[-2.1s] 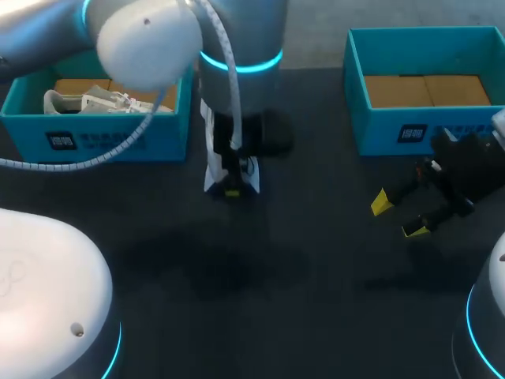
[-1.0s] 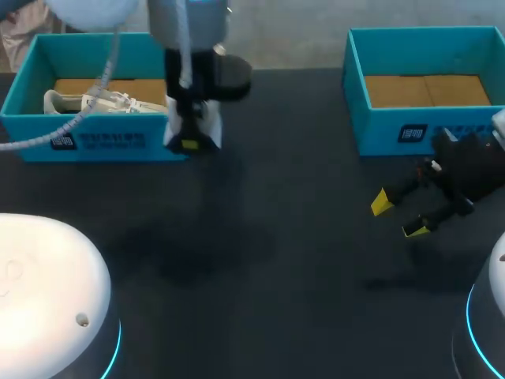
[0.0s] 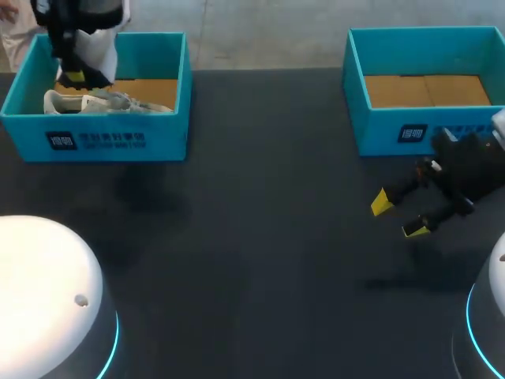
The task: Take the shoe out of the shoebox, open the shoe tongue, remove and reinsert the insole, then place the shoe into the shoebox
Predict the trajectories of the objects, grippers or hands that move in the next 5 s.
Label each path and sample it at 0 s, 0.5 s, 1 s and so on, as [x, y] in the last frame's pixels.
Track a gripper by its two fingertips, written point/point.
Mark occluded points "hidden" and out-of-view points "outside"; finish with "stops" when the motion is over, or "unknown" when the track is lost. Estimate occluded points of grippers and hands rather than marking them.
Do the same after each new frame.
beige and white sneaker: [92, 42] [76, 20] [67, 9] [62, 5] [56, 3] [55, 2] [67, 2] [74, 8] [76, 9] [77, 13] [80, 18]
robot's left gripper: [80, 73]/[79, 80] [62, 45]/[61, 51] [53, 21]/[51, 26] [53, 20]/[52, 24] [39, 7]/[37, 12] outside/[32, 3] [34, 6]/[27, 9] [19, 14]/[11, 17] [21, 18]/[13, 20] [14, 23]/[6, 24] [18, 29]/[10, 30]

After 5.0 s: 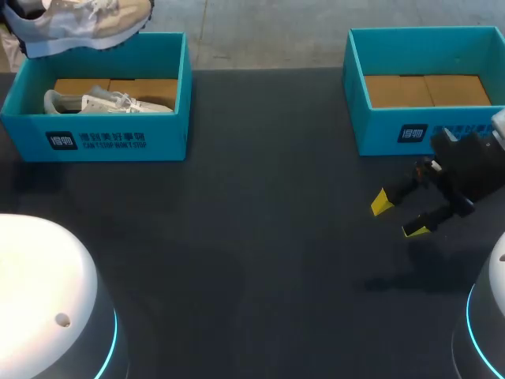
beige and white sneaker: [80, 18] [83, 22] [87, 26] [95, 33] [100, 43] [107, 53] [112, 61] [116, 67] [118, 73] [120, 77] [119, 79]
robot's left gripper: [18, 29]/[10, 30] [24, 36]/[17, 37] [29, 34]/[22, 34] [39, 41]/[31, 41] [45, 50]/[38, 49] [51, 57]/[44, 56] [58, 64]/[51, 64] [61, 70]/[54, 70] [65, 76]/[58, 75] [68, 79]/[61, 78] [70, 80]/[57, 79]

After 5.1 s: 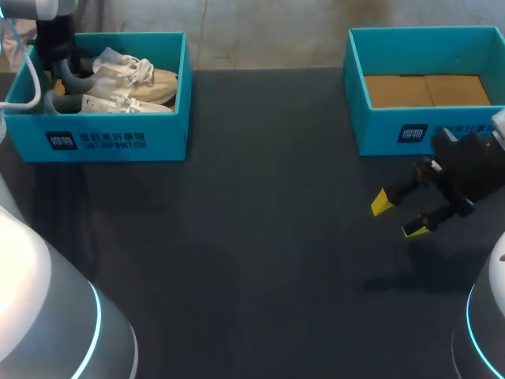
robot's left gripper: [72, 80]/[54, 78] [78, 67]/[43, 66] [77, 52]/[41, 53] [66, 39]/[29, 43] [56, 51]/[17, 54] [50, 69]/[10, 71] [49, 82]/[9, 84] [51, 88]/[12, 89] [58, 94]/[21, 94] [64, 101]/[26, 99] [66, 106]/[29, 104]

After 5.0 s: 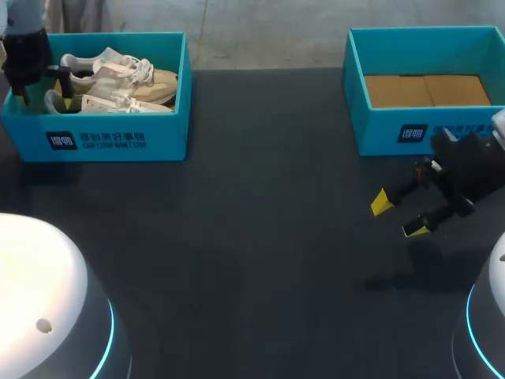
white sneaker with black logo: [109, 113] [109, 113] [109, 113] [109, 113] [109, 112] [110, 111] [109, 105] [104, 92] [99, 79] [89, 60] [76, 42]
robot's left gripper: [66, 106]/[29, 104] [70, 112]/[33, 109] [73, 115]/[37, 113] [73, 117]/[39, 116] [68, 121]/[43, 120] [57, 120]/[50, 120] [57, 118]/[50, 118] [54, 111]/[47, 111] [45, 91]/[38, 91] [28, 66]/[20, 66] [6, 50]/outside

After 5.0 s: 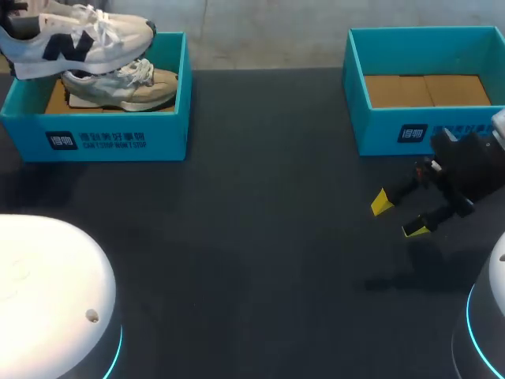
white sneaker with black logo: [76, 42] [64, 47] [66, 77] [85, 107] [104, 137] [133, 176] [169, 221] [174, 226] [208, 237] [233, 246] [246, 252]
robot's left gripper: [6, 50]/outside outside outside outside [14, 138]/[4, 138] [52, 186]/[42, 186] [87, 220]/[77, 219] [93, 225]/[83, 225] [129, 238]/[120, 237] [158, 243]/[150, 243] [173, 256]/[165, 255]

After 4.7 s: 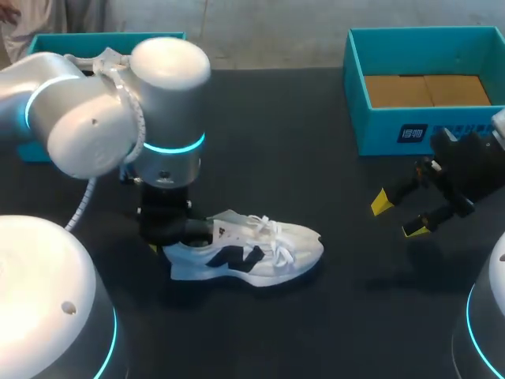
white sneaker with black logo: [242, 249] [249, 253] [254, 254] stops
robot's left gripper: [166, 248]/[157, 248] [176, 257]/[168, 256] [180, 251]/[171, 250] [184, 249]/[176, 248] [187, 249]/[175, 248] [208, 245]/[166, 241] [196, 221]/[150, 227] [160, 199]/[113, 220] [134, 204]/[94, 238] [122, 199]/[87, 237] [115, 187]/[90, 229]

